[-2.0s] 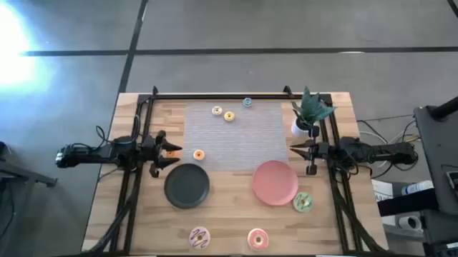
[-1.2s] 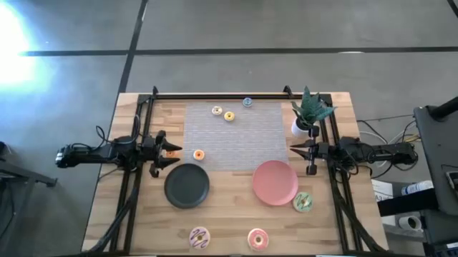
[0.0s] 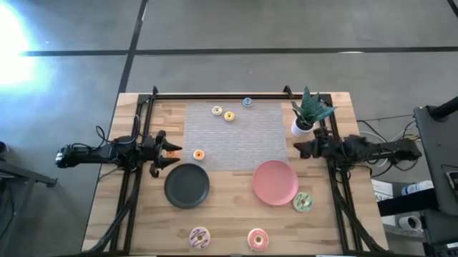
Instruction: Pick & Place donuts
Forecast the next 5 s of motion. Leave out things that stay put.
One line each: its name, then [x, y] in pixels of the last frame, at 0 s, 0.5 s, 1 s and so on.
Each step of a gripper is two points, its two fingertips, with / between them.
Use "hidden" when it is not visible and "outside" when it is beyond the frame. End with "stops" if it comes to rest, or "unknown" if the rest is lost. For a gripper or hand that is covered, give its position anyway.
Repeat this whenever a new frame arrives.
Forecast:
green frosted donut: [303, 202] [303, 202] [303, 202] [303, 202] [303, 203] [296, 200] [284, 188] [282, 191] stops
robot's left gripper: [182, 150]/[181, 159] [182, 150]/[181, 159] [182, 150]/[181, 159] [182, 150]/[181, 159] [182, 150]/[181, 159] [182, 150]/[181, 159] [182, 150]/[181, 159] [182, 150]/[181, 159] [182, 149]/[180, 152] [177, 131]/[174, 130] [187, 171]/[188, 178]
robot's right gripper: [293, 146]/[293, 146] [300, 178]/[301, 177] [305, 204]/[309, 193] [306, 202]/[310, 194] [305, 200]/[308, 194] [308, 207]/[308, 207] [285, 187]/[285, 187] [283, 193]/[286, 187] [284, 186]/[288, 179] stops

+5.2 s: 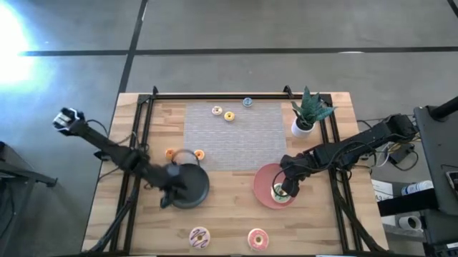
lilac striped donut: [200, 238] [200, 238] [200, 238] [205, 228] [232, 194] [275, 169] [279, 177] stops
robot's left gripper: [187, 190]/[187, 199] [194, 220]/[191, 230] [202, 228]/[201, 239] [203, 228]/[203, 232] [238, 180]/[238, 181] [281, 164]/[281, 164] [281, 172]/[281, 173] [274, 161]/[275, 169] [248, 178]/[246, 188] [221, 190]/[222, 199] [203, 183]/[205, 192]
robot's right gripper: [284, 185]/[288, 178] [287, 185]/[290, 177] [291, 185]/[292, 177] [291, 183]/[292, 174] [294, 166]/[296, 157] [297, 160]/[300, 151] [307, 155]/[310, 147] [307, 154]/[310, 146] [303, 162]/[304, 153] [285, 184]/[284, 175] [269, 220]/[269, 210]

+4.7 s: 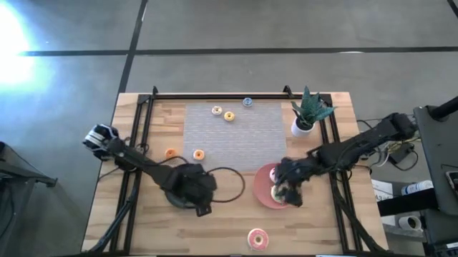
pink sprinkled donut: [258, 239] [258, 239] [258, 239] [258, 239] [260, 221] [266, 191] [268, 186] stops
robot's left gripper: [211, 187]/[213, 196] [200, 184]/[202, 193] [200, 183]/[201, 193] [200, 182]/[202, 191] [201, 182]/[202, 192] [201, 182]/[203, 191] [200, 181]/[202, 190] [175, 149]/[181, 155] [169, 143]/[175, 148] [167, 150]/[171, 153] [169, 152]/[171, 154]
robot's right gripper: [276, 197]/[276, 188] [267, 229]/[267, 218] [261, 236]/[261, 225] [257, 241]/[257, 230] [259, 221]/[259, 221] [266, 187]/[266, 186] [268, 180]/[272, 172] [272, 174]/[278, 164] [272, 176]/[278, 167] stops

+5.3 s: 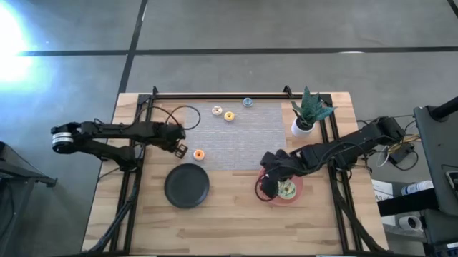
small orange donut with red icing: hidden [205, 139] [214, 139] [221, 143] [218, 151] [211, 163] [203, 176] hidden hidden hidden [200, 191]
robot's left gripper: [175, 145]/[176, 145] [204, 135]/[204, 135] [212, 138]/[212, 138] [220, 140]/[220, 140] [220, 141]/[222, 143] [207, 154]/[211, 161] [178, 174]/[182, 179] [168, 183]/[172, 188] [166, 182]/[171, 186] [167, 180]/[171, 185] [170, 171]/[175, 175]
robot's right gripper: [260, 181]/[264, 173] [239, 167]/[242, 159] [225, 150]/[229, 139] [222, 150]/[226, 139] [224, 144]/[225, 140] [225, 151]/[225, 150] [207, 177]/[207, 176] [196, 184]/[196, 183] [201, 191]/[200, 186] [199, 196]/[196, 184] [203, 163]/[205, 154]

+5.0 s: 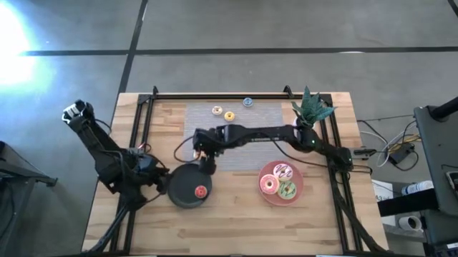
small orange donut with pink-red icing: [199, 154] [199, 154] [199, 154] [202, 155] [205, 155] [208, 155] [214, 151] [217, 150] [216, 152] hidden [204, 173]
robot's left gripper: [170, 171]/[175, 175] [186, 158]/[191, 160] [192, 150]/[196, 152] [197, 152]/[202, 154] [204, 150]/[204, 150] [208, 154]/[208, 154] [215, 148]/[215, 148] [217, 149]/[217, 149] [216, 150]/[217, 151] [205, 147]/[207, 150] [186, 150]/[189, 156]
robot's right gripper: [203, 163]/[205, 154] [214, 144]/[216, 135] [224, 144]/[227, 135] [231, 146]/[235, 138] [233, 147]/[236, 139] [221, 158]/[217, 148] [219, 158]/[214, 148] [218, 157]/[215, 150] [218, 153]/[217, 151] [221, 161]/[221, 161] [209, 173]/[209, 173]

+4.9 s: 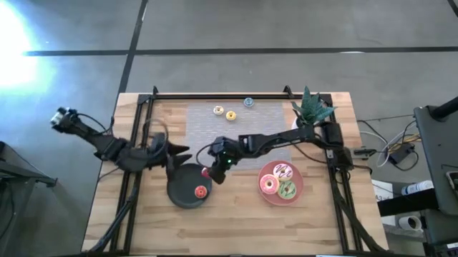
small orange donut with pink-red icing: [206, 172] [195, 176] hidden hidden hidden [208, 174] stops
robot's left gripper: [189, 147]/[192, 153] [183, 154]/[185, 160] [183, 154]/[185, 160] [183, 154]/[185, 160] [183, 154]/[185, 160] [183, 153]/[185, 158] [184, 148]/[187, 151] [191, 142]/[194, 144] [190, 134]/[194, 136] [188, 125]/[192, 125] [196, 119]/[200, 119]
robot's right gripper: [209, 172]/[209, 172] [197, 177]/[197, 177] [200, 181]/[200, 181] [203, 179]/[206, 176] [207, 177]/[210, 171] [211, 163]/[214, 156] [226, 123]/[229, 116] [231, 110]/[236, 106] [235, 109]/[239, 106] [234, 112]/[237, 108] [233, 105]/[236, 102]

